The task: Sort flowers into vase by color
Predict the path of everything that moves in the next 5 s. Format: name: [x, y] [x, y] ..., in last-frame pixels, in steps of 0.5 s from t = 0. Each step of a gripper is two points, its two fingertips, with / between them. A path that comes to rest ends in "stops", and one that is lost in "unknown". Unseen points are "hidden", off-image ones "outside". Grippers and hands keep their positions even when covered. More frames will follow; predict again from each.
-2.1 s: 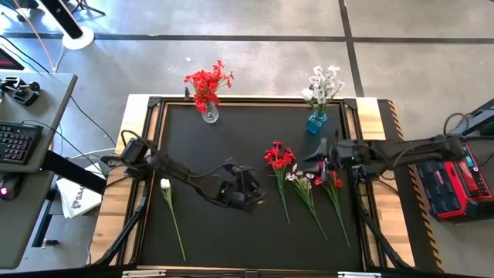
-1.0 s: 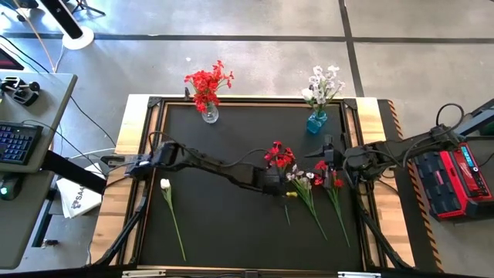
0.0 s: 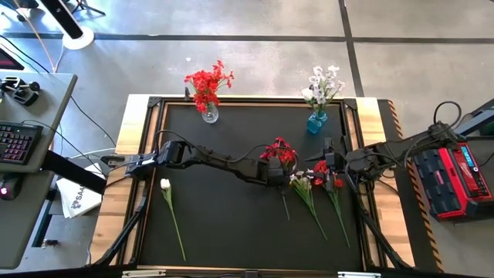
red flower bunch: [279, 166] [285, 165] [275, 164] [275, 164] [276, 163] [275, 162] [259, 149] [243, 136] [237, 126] [235, 110] [227, 91]
left gripper: [283, 187]/[279, 185] [275, 181]/[271, 179] [262, 177]/[259, 174] [261, 176]/[258, 173] [261, 174]/[258, 171] [261, 172]/[258, 169] [245, 160]/[242, 158] [229, 148]/[227, 146] [221, 133]/[219, 131] [219, 113]/[217, 111] [216, 101]/[214, 98]

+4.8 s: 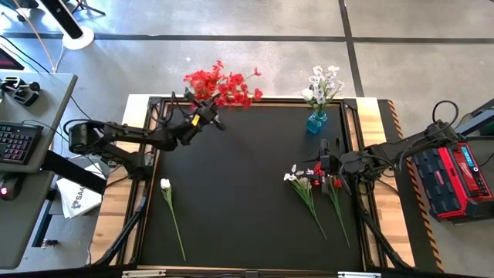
red flower bunch: [231, 94] [223, 87] [215, 82] [213, 89] [211, 90] [211, 91] [213, 92] [212, 90] [215, 91] stops

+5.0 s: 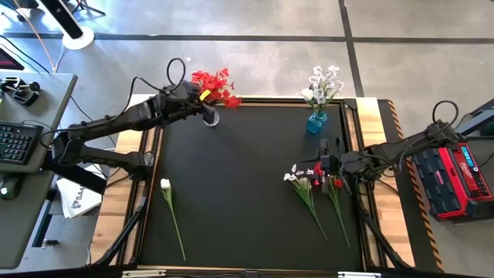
red flower bunch: [216, 94] [216, 94] [214, 95] [212, 95] [209, 96] stops
white flower bunch: [304, 192] [304, 192] [304, 192] [304, 192] [304, 192] [304, 192] [304, 192] [304, 192] [295, 192] [285, 191] [292, 187]
left gripper: [215, 98]/[213, 96] [217, 101]/[214, 98] [222, 110]/[208, 93] [218, 110]/[204, 93] [214, 111]/[199, 93] [225, 142]/[209, 126] [241, 182]/[230, 167] [254, 194]/[247, 178] [259, 192]/[252, 176] [261, 194]/[255, 177] [272, 198]/[272, 182]
right gripper: [302, 161]/[303, 175] [302, 161]/[303, 175] [302, 161]/[303, 175] [302, 161]/[303, 175] [302, 161]/[303, 175] [302, 167]/[304, 181] [305, 177]/[309, 192] [308, 187]/[307, 200] [304, 194]/[301, 201] [299, 194]/[298, 198] [302, 185]/[303, 189]

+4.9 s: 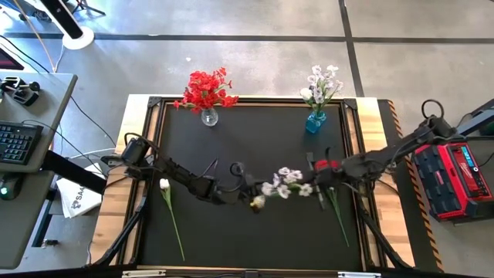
white flower bunch: [287, 186] [311, 192] [317, 196] [312, 199] [306, 201] [298, 202] [296, 185] [297, 166] [298, 168] [298, 169] [323, 145]
left gripper: [270, 199]/[270, 181] [278, 195]/[278, 185] [284, 193]/[284, 187] [289, 192]/[289, 188] [293, 192]/[293, 189] [293, 192]/[293, 189] [292, 184]/[289, 179] [287, 174]/[282, 166] [288, 177]/[280, 165] [287, 180]/[277, 163] [286, 178]/[276, 162]
right gripper: [299, 185]/[300, 188] [312, 187]/[313, 191] [313, 190]/[315, 193] [307, 193]/[309, 196] [301, 195]/[303, 198] [298, 195]/[299, 198] [299, 185]/[300, 188] [302, 174]/[302, 177] [303, 172]/[304, 175] [302, 171]/[303, 174] [324, 156]/[323, 159]

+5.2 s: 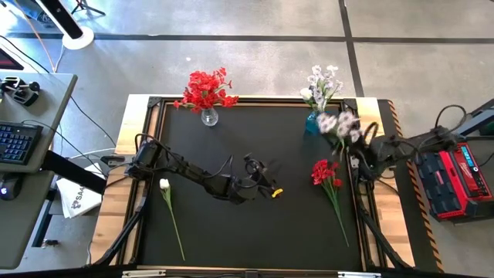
white flower bunch: [339, 130] [334, 115] [329, 99] [326, 90] [323, 90] [320, 92] stops
left gripper: [286, 177]/[275, 161] [286, 177]/[275, 162] [286, 177]/[275, 163] [286, 177]/[276, 163] [286, 177]/[276, 163] [286, 177]/[276, 163] [286, 176]/[276, 162] [268, 186]/[259, 171] [263, 182]/[255, 167] [265, 187]/[262, 174] [263, 195]/[263, 181]
right gripper: [338, 146]/[337, 149] [332, 132]/[331, 135] [327, 118]/[325, 121] [323, 109]/[321, 111] [323, 108]/[320, 112] [328, 103]/[316, 118] [313, 130]/[309, 143] [287, 149]/[286, 161] [287, 139]/[285, 153] [307, 162]/[300, 178] [326, 185]/[317, 198]

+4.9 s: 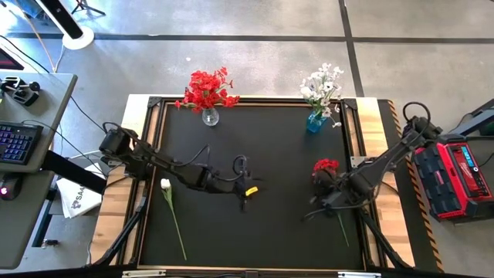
red flower bunch: [330, 188] [330, 188] [320, 187] [291, 184] [262, 182] [235, 192] [214, 205] [230, 194] [223, 182] [209, 151] [198, 111]
left gripper: [265, 195]/[265, 181] [255, 196]/[255, 180] [252, 200]/[252, 183] [245, 201]/[247, 182] [238, 201]/[242, 180] [242, 199]/[245, 178] [249, 194]/[249, 189] [249, 192]/[249, 189] [237, 180]/[237, 177] [219, 149]/[219, 146] [206, 110]/[204, 107]
right gripper: [324, 183]/[315, 199] [332, 191]/[326, 195] [323, 192]/[320, 194] [297, 190]/[295, 193] [270, 188]/[270, 191] [250, 190]/[250, 193] [245, 188]/[245, 192] [243, 186]/[243, 194] [253, 193]/[253, 198] [255, 194]/[255, 197] [248, 189]/[248, 192]

